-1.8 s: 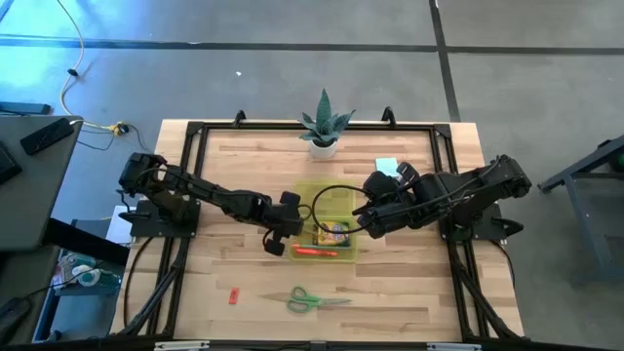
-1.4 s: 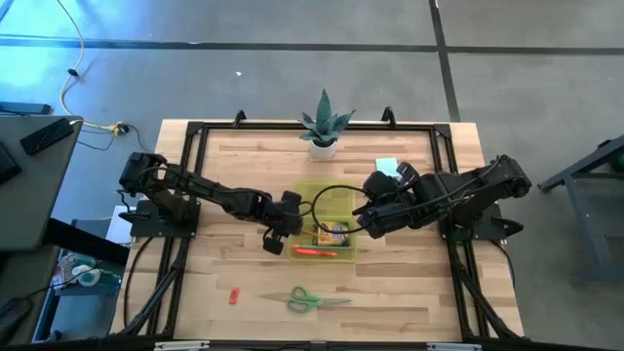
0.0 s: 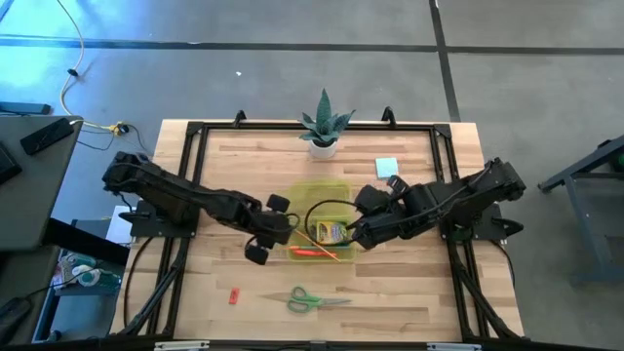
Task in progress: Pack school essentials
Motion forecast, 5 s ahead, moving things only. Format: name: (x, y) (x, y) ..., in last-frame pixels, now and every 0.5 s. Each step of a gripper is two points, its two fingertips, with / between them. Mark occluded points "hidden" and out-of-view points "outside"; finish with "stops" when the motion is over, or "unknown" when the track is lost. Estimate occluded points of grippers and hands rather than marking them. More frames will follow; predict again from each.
robot's left gripper: (283, 230)/(280, 238) (267, 236)/(265, 244) (265, 240)/(263, 248) stops
robot's right gripper: (363, 210)/(367, 205) (346, 235)/(348, 229) (335, 247)/(339, 238) (326, 254)/(329, 243) (318, 254)/(322, 243) (321, 252)/(325, 245) (323, 249)/(324, 248) (323, 247)/(324, 247) (324, 253)/(324, 252) (322, 251)/(322, 251) (317, 250)/(317, 249)

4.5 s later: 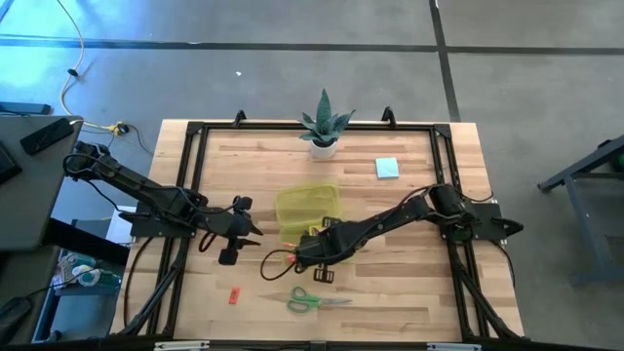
robot's right gripper: (322, 251)/(322, 251) (317, 250)/(317, 249) (318, 249)/(318, 248) (317, 252)/(319, 244) (316, 260)/(318, 253) (325, 253)/(326, 246) (325, 255)/(327, 249) (340, 251)/(341, 244) (353, 253)/(355, 246) (352, 288)/(353, 281) (330, 306)/(331, 298)

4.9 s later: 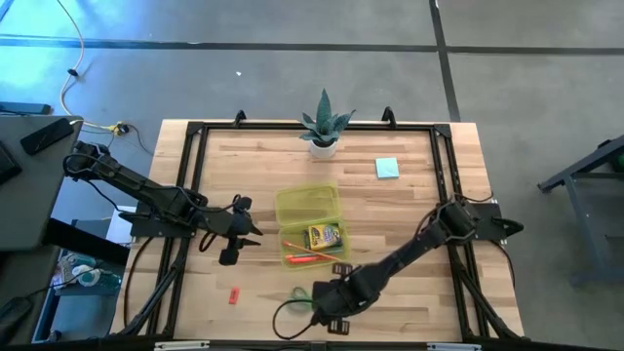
green-handled scissors: (315, 300) (315, 300) (315, 300) (315, 298) (314, 296) (314, 295) (315, 297) (315, 301) (316, 309) (316, 313) (316, 316)
robot's right gripper: (331, 306)/(332, 298) (336, 303)/(337, 291) (338, 305)/(339, 293) (336, 308)/(337, 296) (337, 300)/(338, 294) (338, 296)/(338, 295) (338, 299)/(338, 299) (336, 302)/(336, 302) (339, 308)/(339, 308) stops

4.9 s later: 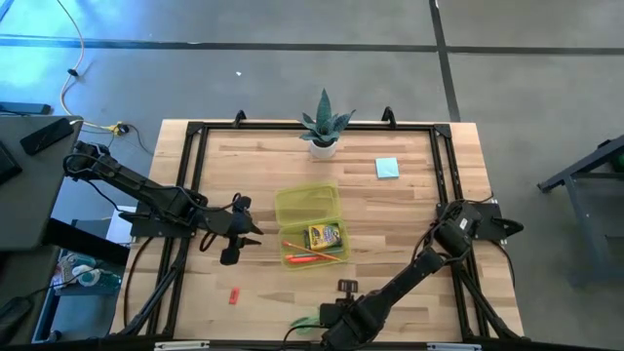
green-handled scissors: (317, 318) (314, 310) (315, 301) (314, 300) (314, 300) (315, 298) (312, 293) (311, 267) (310, 242) stops
robot's right gripper: (338, 315)/(339, 313) (336, 308)/(337, 306) (336, 303)/(336, 303) (336, 304)/(336, 304) (336, 304)/(336, 301) (336, 302)/(336, 302) (333, 294)/(333, 294) (329, 264)/(329, 264) (332, 243)/(332, 243) (334, 253)/(334, 253) (331, 255)/(331, 255)

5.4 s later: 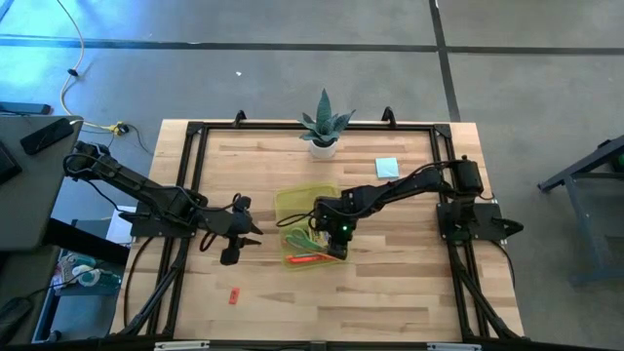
robot's right gripper: (332, 255)/(332, 255) (330, 253)/(330, 253) (333, 254)/(334, 250) (329, 245)/(330, 242) (300, 230)/(301, 226) (297, 227)/(298, 223) (297, 233)/(298, 229) (295, 230)/(296, 225) (296, 235)/(297, 231) (296, 233)/(297, 229) (299, 227)/(300, 223)

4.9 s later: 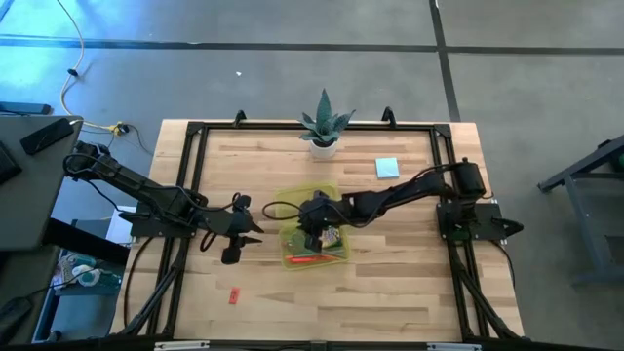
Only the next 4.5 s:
robot's left gripper: (263, 233)/(262, 241) (263, 233)/(262, 241) (263, 230)/(262, 239) (270, 228)/(270, 240) (274, 224)/(273, 235) (262, 216)/(261, 226) (257, 223)/(256, 232) (247, 243)/(249, 252) (225, 253)/(229, 261) (213, 266)/(218, 274)
robot's right gripper: (297, 227)/(298, 223) (311, 223)/(312, 219) (315, 218)/(316, 213) (323, 210)/(324, 205) (328, 212)/(329, 207) (329, 212)/(331, 207) (330, 212)/(332, 208) (335, 213)/(337, 208) stops

